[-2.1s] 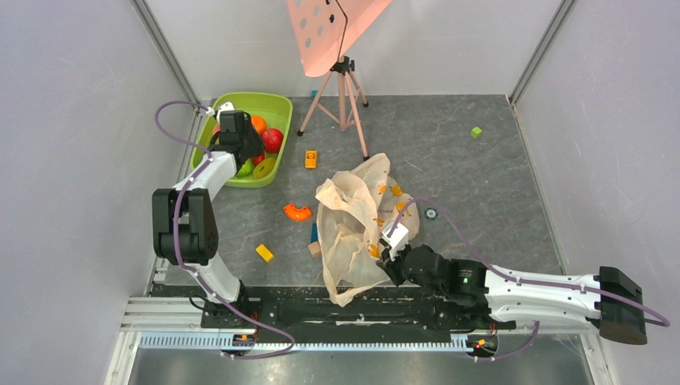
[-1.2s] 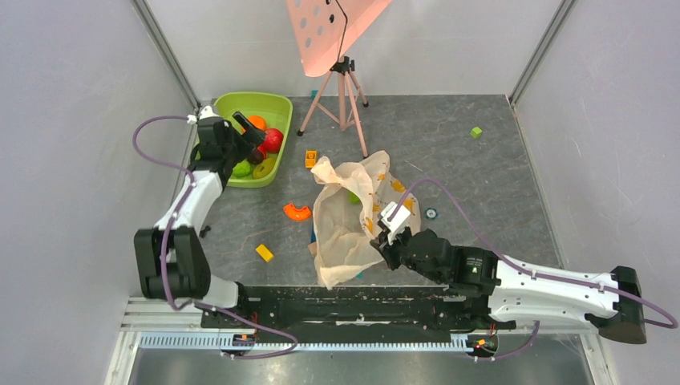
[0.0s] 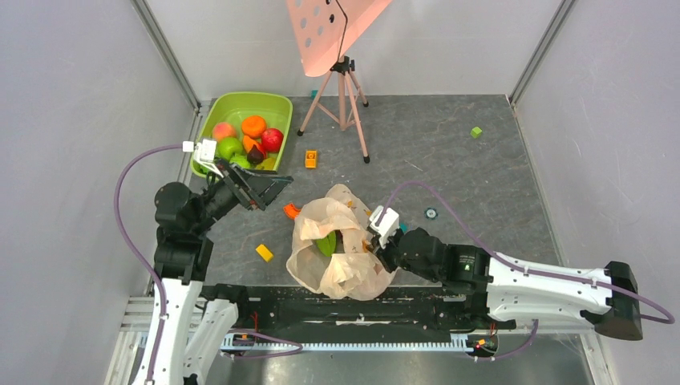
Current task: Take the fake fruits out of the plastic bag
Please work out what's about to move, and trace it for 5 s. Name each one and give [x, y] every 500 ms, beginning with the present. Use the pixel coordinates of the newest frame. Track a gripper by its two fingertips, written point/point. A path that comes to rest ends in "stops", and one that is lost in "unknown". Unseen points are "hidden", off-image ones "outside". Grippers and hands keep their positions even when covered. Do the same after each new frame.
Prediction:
translucent beige plastic bag: [338, 245] [354, 223] [388, 212] [370, 191] [352, 195] [356, 191] [357, 223] stops
green ridged starfruit: [327, 242] [338, 233] [376, 241] [355, 219] [340, 197] [344, 201] [335, 226] [339, 231] [345, 240] [345, 239] [342, 233]
dark purple grapes: hidden hidden [385, 213] [374, 199] [352, 189] [352, 185] [351, 216] [348, 219] hidden hidden hidden
robot's left gripper: [276, 172]/[291, 176] [282, 171]/[294, 170] [284, 179]/[296, 173] [274, 176]/[289, 174] [270, 178]/[283, 182] [275, 179]/[284, 186] [286, 186]/[291, 191] [292, 208]/[298, 211] [302, 236]/[308, 237] [293, 241]/[304, 243] [302, 246]/[310, 247]
robot's right gripper: [367, 246]/[367, 246] [407, 132]/[407, 132] [389, 133]/[390, 133] [393, 104]/[393, 103] [376, 196]/[376, 195] [369, 140]/[370, 140] [365, 191]/[365, 191] [370, 178]/[370, 178] stops

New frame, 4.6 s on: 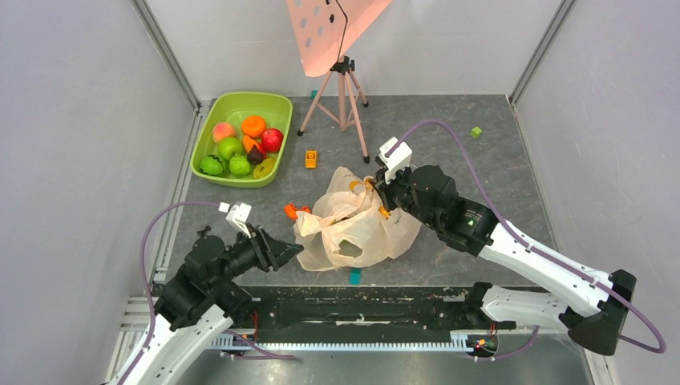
translucent beige plastic bag: [357, 223] [357, 223] [358, 234] [359, 242] [360, 242] [360, 238] [359, 234] [360, 233] [362, 237] stops
robot's left gripper: [294, 244]/[303, 245] [308, 240]/[316, 240] [335, 247]/[348, 249] [335, 244]/[349, 245] [334, 241]/[349, 242] [333, 239]/[348, 240] [330, 234]/[350, 234] [322, 230]/[346, 230] [326, 235]/[345, 237] [331, 259]/[347, 262] [323, 265]/[330, 265]
robot's right gripper: [371, 179]/[371, 179] [372, 181]/[372, 180] [367, 207]/[368, 206] [366, 224]/[382, 201] [336, 248]/[340, 238] [358, 260]/[359, 258] [385, 249]/[387, 248] [383, 249]/[385, 248] [376, 258]/[377, 257] [354, 266]/[357, 262] [348, 256]/[353, 251]

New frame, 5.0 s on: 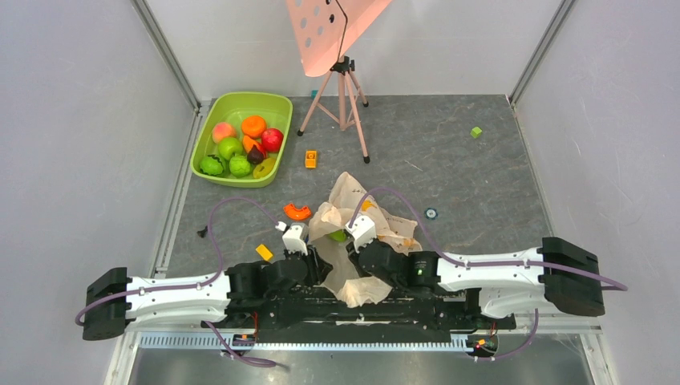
translucent beige plastic bag: [361, 240] [359, 239] [358, 237] [357, 236] [357, 235] [354, 232] [351, 228] stops
robot's left gripper: [323, 264]/[331, 265] [324, 266]/[324, 266] [322, 266]/[322, 266] [322, 263]/[322, 263] [319, 263]/[319, 263] [316, 261]/[318, 261] [316, 261]/[318, 261] [316, 261]/[318, 261] [315, 261]/[317, 261] [312, 260]/[315, 260] [310, 247]/[328, 248]
robot's right gripper: [349, 256]/[354, 252] [329, 245]/[343, 236] [325, 237]/[343, 226] [332, 235]/[347, 225] [342, 231]/[347, 227] [333, 237]/[343, 228] [323, 225]/[339, 207] [325, 221]/[342, 198] [329, 212]/[340, 198] [338, 229]/[348, 215] [343, 256]/[349, 240]

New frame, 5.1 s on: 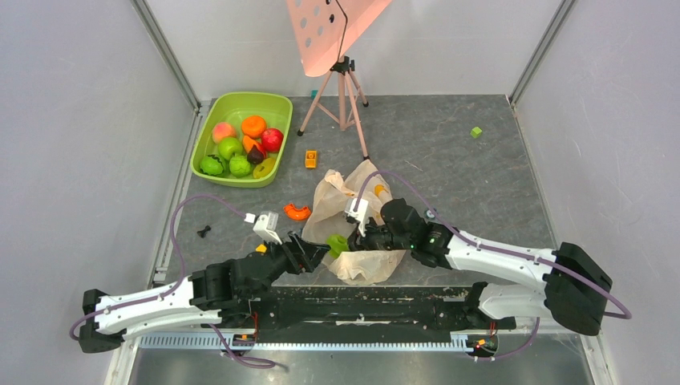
green ridged starfruit: [338, 245] [337, 241] [335, 239] [307, 226] [278, 208] hidden [245, 132] [252, 131] stops
round orange fruit: [254, 127] [254, 127] [254, 127] [254, 127] [254, 126] [255, 126] [256, 126] [260, 116] stops
robot's left gripper: [311, 245]/[329, 245] [311, 238]/[331, 237] [323, 233]/[335, 231] [312, 226]/[327, 225] [253, 193]/[275, 189] [238, 144]/[253, 134] [230, 128]/[243, 118] [222, 130]/[244, 116] [232, 137]/[252, 117] [270, 175]/[291, 165] [292, 212]/[309, 210]
robot's right gripper: [342, 258]/[347, 242] [335, 254]/[340, 237] [331, 253]/[335, 235] [336, 254]/[344, 229] [345, 256]/[355, 232] [349, 256]/[359, 232] [355, 266]/[365, 243] [357, 269]/[368, 245] [358, 255]/[365, 236] [368, 236]/[381, 216] [370, 226]/[391, 204]

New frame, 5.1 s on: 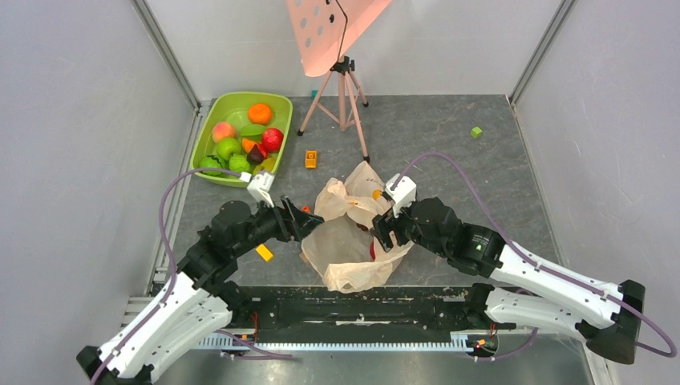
translucent beige plastic bag: [354, 231] [359, 231] [357, 235] [360, 242] [364, 244] [369, 250] [369, 251] [372, 251] [375, 250] [378, 248] [380, 246]
small red fruit: [376, 250] [376, 251] hidden hidden hidden hidden hidden hidden hidden hidden [389, 256]
robot's left gripper: [307, 217]/[323, 219] [355, 266]/[370, 279] [371, 300]/[388, 320] [357, 265]/[377, 287] [335, 255]/[358, 267] [339, 248]/[365, 259] [354, 238]/[382, 248] [363, 246]/[389, 258] [364, 247]/[390, 260] [368, 248]/[394, 262] [378, 247]/[403, 262]
robot's right gripper: [371, 228]/[392, 209] [386, 225]/[386, 225] [379, 231]/[379, 231] [381, 236]/[381, 236] [381, 236]/[382, 236] [376, 258]/[376, 258] [369, 245]/[369, 245] [364, 228]/[379, 210] [402, 187]/[430, 185] [421, 222]/[432, 223] [403, 234]/[410, 233]

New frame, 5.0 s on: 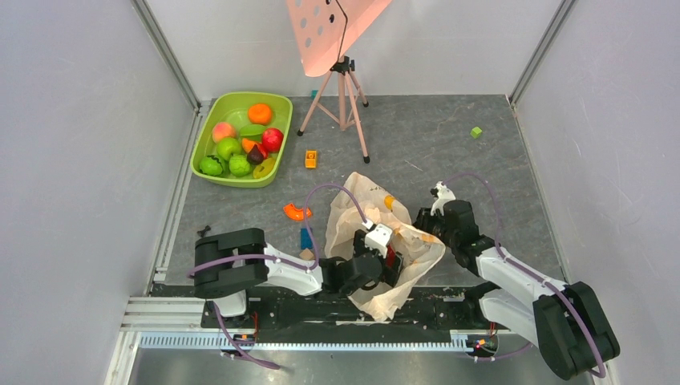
small red fruit: [389, 256] [386, 253] [380, 251] [368, 245] [329, 236] [292, 193] [272, 151] [252, 113] [236, 114] hidden hidden
robot's left gripper: [378, 247]/[403, 262] [374, 242]/[399, 256] [373, 242]/[394, 253] [359, 241]/[381, 254] [328, 234]/[350, 249] [286, 189]/[311, 189] [252, 127]/[274, 116] [241, 114]/[259, 102] [233, 119]/[251, 106] [235, 122]/[254, 108] [235, 108]/[254, 89]
robot's right gripper: [404, 233]/[411, 233] [392, 243]/[394, 243] [394, 243]/[395, 242] [402, 236]/[403, 236] [404, 235]/[406, 235] [404, 235]/[405, 235] [405, 235]/[406, 234] [405, 238]/[407, 238] [405, 239]/[407, 238] [405, 237]/[409, 236] [414, 211]/[432, 205]

